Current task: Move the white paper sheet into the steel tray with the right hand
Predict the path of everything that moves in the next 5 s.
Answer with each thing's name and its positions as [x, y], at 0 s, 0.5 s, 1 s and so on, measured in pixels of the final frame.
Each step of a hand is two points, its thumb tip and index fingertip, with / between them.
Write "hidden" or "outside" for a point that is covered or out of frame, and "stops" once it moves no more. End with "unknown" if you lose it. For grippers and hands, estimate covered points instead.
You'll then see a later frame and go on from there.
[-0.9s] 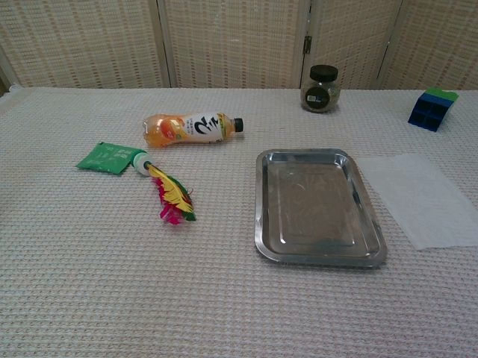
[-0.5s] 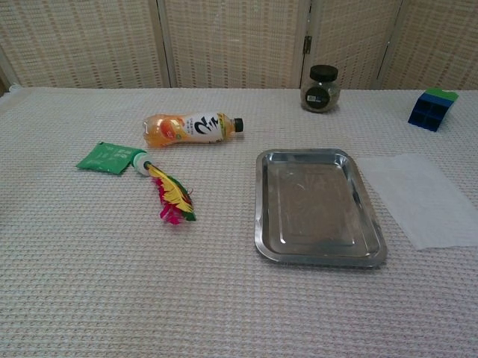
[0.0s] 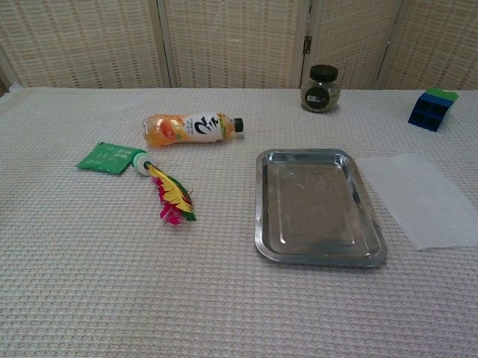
white paper sheet: [421, 199] [421, 199] [421, 199] [421, 199] [419, 197] [432, 211] [431, 187] [418, 158] [371, 127] [340, 127] [332, 171]
right robot hand: outside outside [477, 243]/[477, 211] [477, 244]/[472, 215] [477, 241]/[462, 214] [477, 248]/[477, 226] [477, 212]/[477, 193] [455, 164]/[451, 143] [390, 111]/[387, 93] [373, 126]/[367, 106] [385, 188]/[371, 165]

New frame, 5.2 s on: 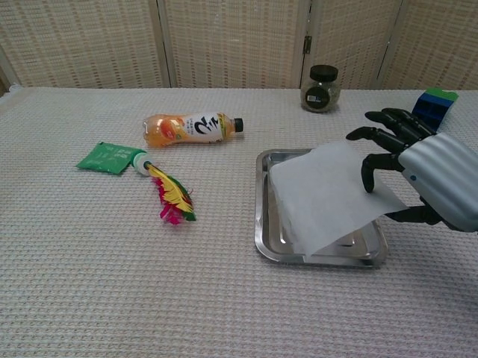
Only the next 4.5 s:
white paper sheet: [329, 196] [337, 210] [324, 207] [323, 207] [320, 206] [321, 200] [319, 202] [322, 205] stops
right robot hand: [385, 213]/[369, 191] [393, 238]/[376, 215] [379, 234]/[362, 211] [375, 241]/[326, 173] [361, 240]/[311, 172] [366, 227]/[311, 175] [368, 231]/[311, 181] [381, 238]/[320, 188] [388, 241]/[325, 189] [425, 204]/[373, 133]

